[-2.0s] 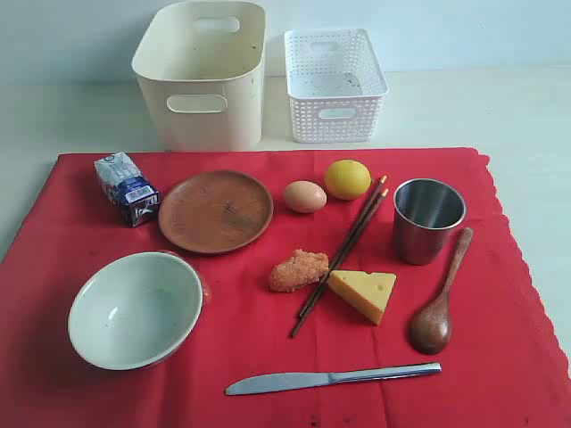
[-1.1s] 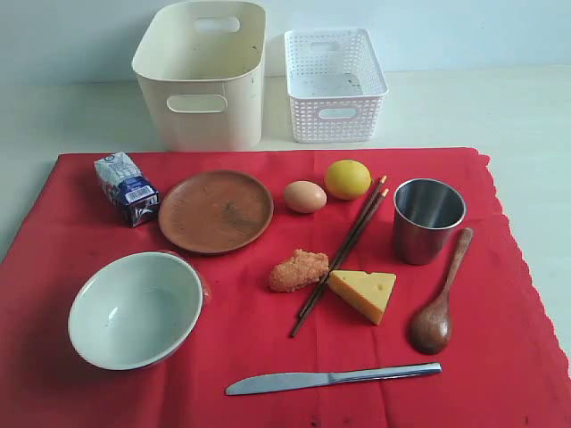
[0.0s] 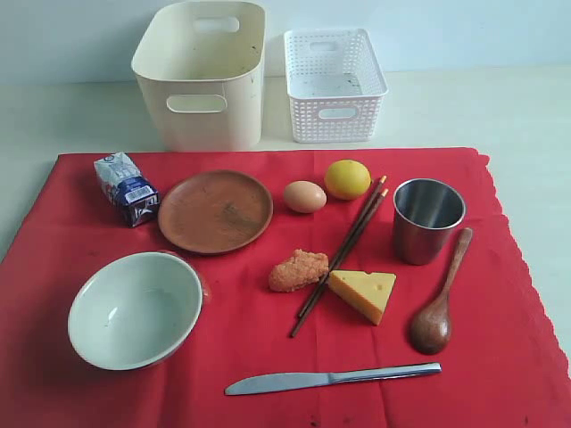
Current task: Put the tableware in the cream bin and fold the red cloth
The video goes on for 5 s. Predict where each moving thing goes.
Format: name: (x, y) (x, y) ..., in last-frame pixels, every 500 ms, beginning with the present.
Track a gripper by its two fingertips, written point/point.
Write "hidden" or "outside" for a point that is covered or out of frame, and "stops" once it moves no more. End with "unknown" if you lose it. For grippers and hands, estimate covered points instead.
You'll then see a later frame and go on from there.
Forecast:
orange fried chicken piece: (299, 271) (299, 271) (299, 271) (299, 271) (299, 271) (299, 271) (299, 271) (297, 265) (290, 246) (325, 105) (349, 26)
robot's right gripper: outside outside outside outside (439, 185)/(443, 184) (323, 242)/(363, 207) (289, 281)/(328, 233) (287, 285)/(321, 241) (291, 279)/(312, 250) (298, 124)/(331, 101) (329, 60)/(358, 50)

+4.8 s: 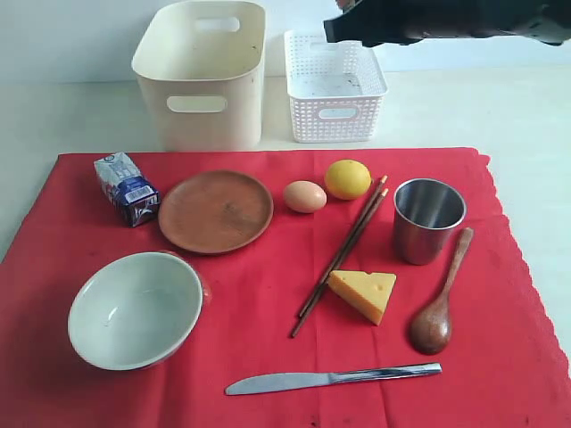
orange fried chicken piece: (352, 3) (345, 61) (341, 108) (344, 107) (344, 107) hidden hidden hidden hidden hidden hidden
robot's right gripper: (345, 18)/(380, 7) (329, 90)/(357, 81) (320, 88)/(369, 73) (317, 53)/(375, 31) (347, 66)/(385, 43) (286, 144)/(297, 131) (281, 208)/(299, 162) (290, 215)/(310, 170) (291, 218)/(306, 185) (292, 215)/(305, 186) (289, 198)/(303, 169)

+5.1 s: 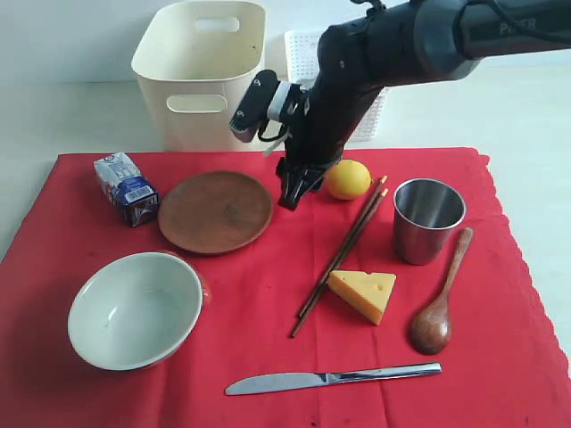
brown egg: hidden hidden hidden hidden hidden (324, 110) (324, 110) (335, 110) (335, 111) hidden hidden
robot's right gripper: (288, 192)/(302, 162) (286, 92)/(306, 60) (350, 47)/(378, 23) (333, 76)/(361, 58) (329, 85)/(362, 65) (331, 89)/(364, 70) (353, 39)/(392, 18) (355, 67)/(397, 51) (328, 174)/(376, 137) (322, 207)/(366, 172) (318, 213)/(361, 178)

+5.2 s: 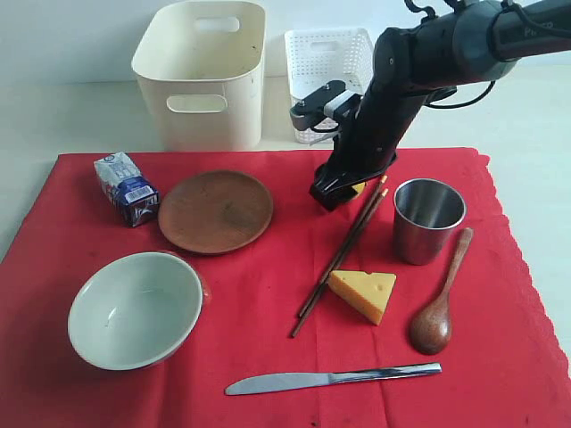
brown egg: hidden hidden (335, 111) hidden (335, 111) (335, 111) (321, 101) (309, 89) stops
yellow lemon: (345, 180) (345, 180) (348, 158) hidden (318, 23) (331, 42) (339, 82) (327, 106) (319, 106) stops
robot's right gripper: (325, 206)/(354, 183) (327, 205)/(353, 184) (328, 180)/(355, 158) (317, 114)/(348, 91) (301, 45)/(336, 22) (313, 53)/(350, 45) (317, 67)/(359, 56) (310, 65)/(356, 53) (290, 14)/(342, 1) (321, 64)/(360, 25) (362, 167)/(383, 126)

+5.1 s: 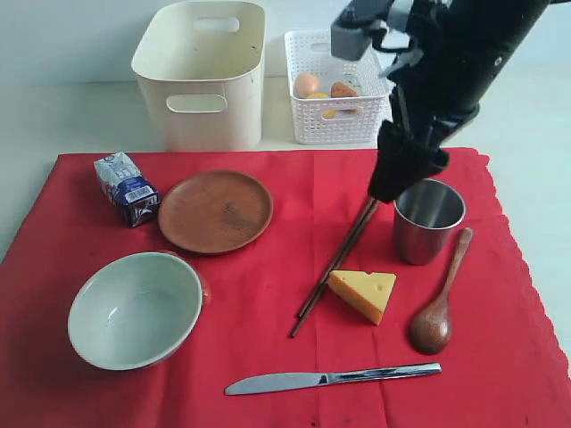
yellow cheese wedge: (364, 293) (364, 293) (364, 293) (364, 293) (364, 293) (358, 273) (345, 211) (335, 61) (363, 38) (377, 49) (369, 63)
robot's right gripper: (375, 195)/(394, 153) (345, 263)/(350, 201) (354, 302)/(357, 237) (368, 339)/(370, 279) (368, 329)/(370, 284) (368, 329)/(370, 284) (336, 254)/(344, 209) (323, 91)/(349, 53) (333, 74)/(366, 52) (350, 73)/(384, 65) (348, 74)/(385, 64)

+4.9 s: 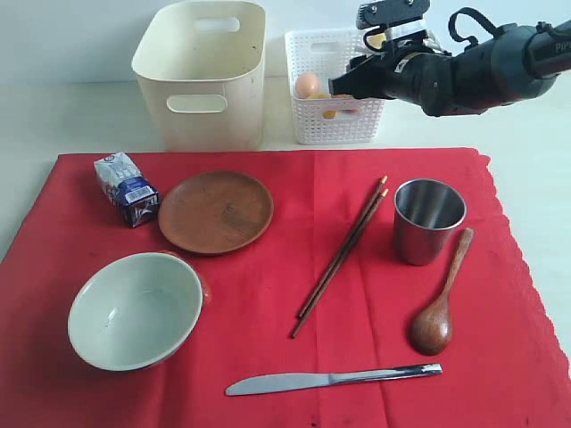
yellow cheese wedge: (376, 51) (344, 111) (344, 111) (344, 111) (344, 111) (344, 111) hidden hidden hidden (344, 111) (344, 111)
robot's right gripper: (350, 73)/(384, 65) (341, 72)/(391, 59) (353, 17)/(410, 4) outside (390, 106)/(414, 55) (399, 190)/(403, 128) (452, 311)/(438, 233) (358, 301)/(350, 219) (242, 273)/(257, 201) (238, 290)/(251, 224) (218, 310)/(224, 239)

